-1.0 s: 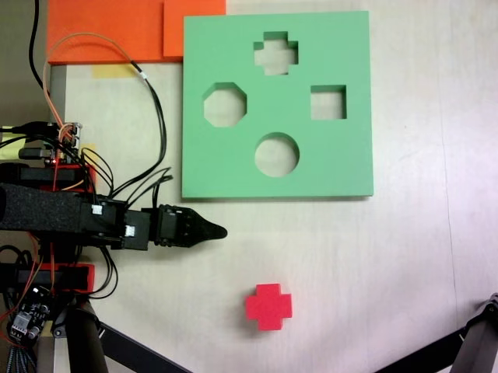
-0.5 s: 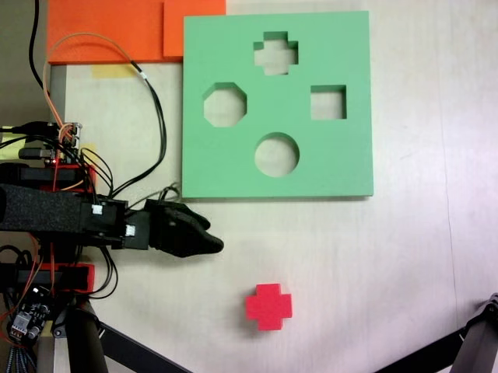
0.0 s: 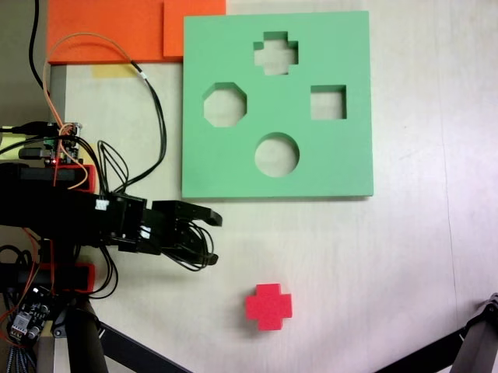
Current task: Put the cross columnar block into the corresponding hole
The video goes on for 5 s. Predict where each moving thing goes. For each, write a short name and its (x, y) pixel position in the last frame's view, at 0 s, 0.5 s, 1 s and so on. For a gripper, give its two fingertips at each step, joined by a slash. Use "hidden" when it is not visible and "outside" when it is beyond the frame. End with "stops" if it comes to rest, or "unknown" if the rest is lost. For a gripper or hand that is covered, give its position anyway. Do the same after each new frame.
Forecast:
red cross-shaped block: (268, 307) (268, 307) (268, 307) (265, 300) (259, 287) (253, 275) (256, 220) (264, 137) (273, 53) (270, 47) (271, 45)
black robot gripper: (221, 221)/(217, 259) (243, 246)/(239, 289) (265, 271)/(261, 319) (270, 274)/(264, 323) (264, 262)/(256, 311) (257, 251)/(248, 298) (256, 197)/(249, 243) (259, 114)/(254, 160) (262, 31)/(260, 77) (260, 26)/(257, 71) (264, 25)/(262, 70)

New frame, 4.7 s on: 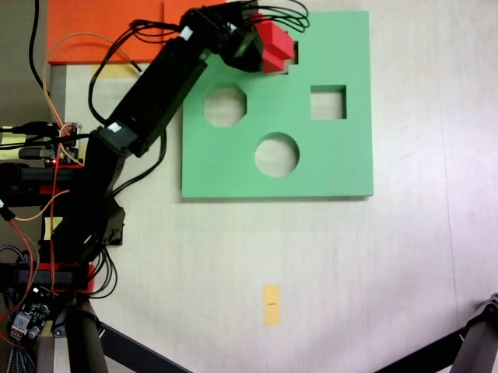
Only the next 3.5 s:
black robot gripper: (259, 24)/(256, 69) (268, 26)/(267, 70) (277, 27)/(277, 72) (270, 43)/(276, 94) (261, 135)/(280, 186) (245, 178)/(259, 210) (230, 221)/(238, 234) (220, 247)/(226, 248)

